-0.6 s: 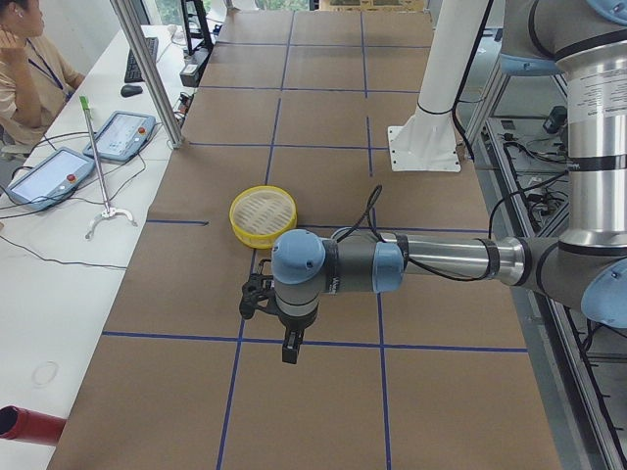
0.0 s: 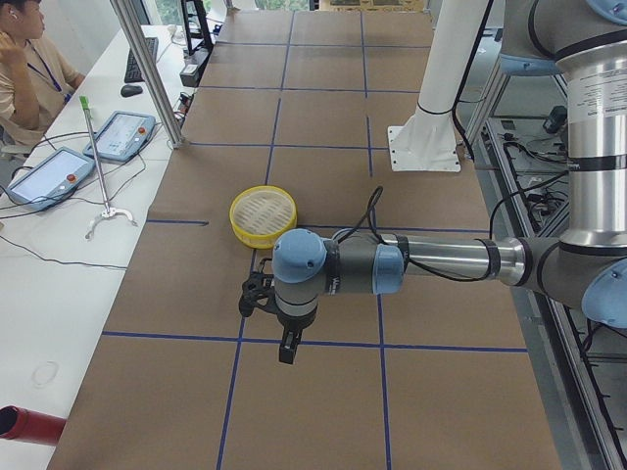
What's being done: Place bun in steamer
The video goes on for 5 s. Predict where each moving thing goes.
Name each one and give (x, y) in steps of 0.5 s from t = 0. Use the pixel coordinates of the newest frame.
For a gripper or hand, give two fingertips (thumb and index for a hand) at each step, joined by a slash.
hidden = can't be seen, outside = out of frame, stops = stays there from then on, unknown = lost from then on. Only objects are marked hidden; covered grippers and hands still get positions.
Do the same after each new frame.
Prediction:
white bun: hidden hidden hidden hidden hidden (324, 263) (324, 263) (306, 242) (288, 221) (272, 203) (269, 208)
black robot gripper: (285, 363)/(288, 354) (283, 332)/(286, 324) (280, 302)/(285, 294) (289, 286)/(294, 278) (303, 277)/(308, 268) (313, 271)/(317, 262) (317, 269)/(321, 261) (301, 248)/(304, 241) (284, 227)/(286, 220) (269, 210)/(271, 203) (267, 214)/(269, 207)
seated person's hand: (10, 40)/(2, 30) (12, 44)/(3, 35) (13, 47)/(5, 39) (20, 54)/(13, 47) (30, 63)/(23, 56) (39, 85)/(36, 83) (47, 127)/(53, 132) (47, 125)/(53, 130) (48, 123)/(54, 127) (48, 122)/(53, 126) (46, 125)/(50, 130)

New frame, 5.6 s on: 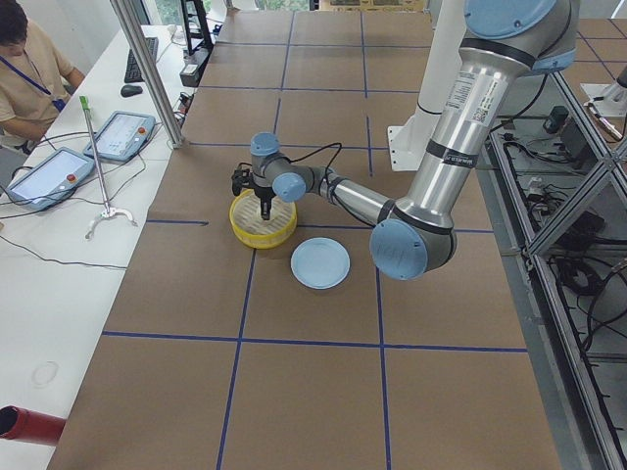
black robot gripper: (265, 219)/(266, 211) (265, 220)/(266, 211) (264, 221)/(266, 211) (260, 250)/(262, 240) (254, 290)/(257, 280) (254, 321)/(258, 312) (263, 342)/(265, 333) (275, 354)/(278, 346) (288, 367)/(290, 358) (284, 360)/(286, 352) (280, 353)/(282, 345)
seated person's hand: (43, 128)/(47, 135) (43, 129)/(46, 136) (43, 129)/(45, 137) (43, 129)/(45, 136) (43, 128)/(46, 136) (43, 127)/(46, 135) (43, 127)/(46, 135) (47, 97)/(52, 99) (51, 67)/(59, 64) (61, 80)/(69, 77) (72, 93)/(79, 90)

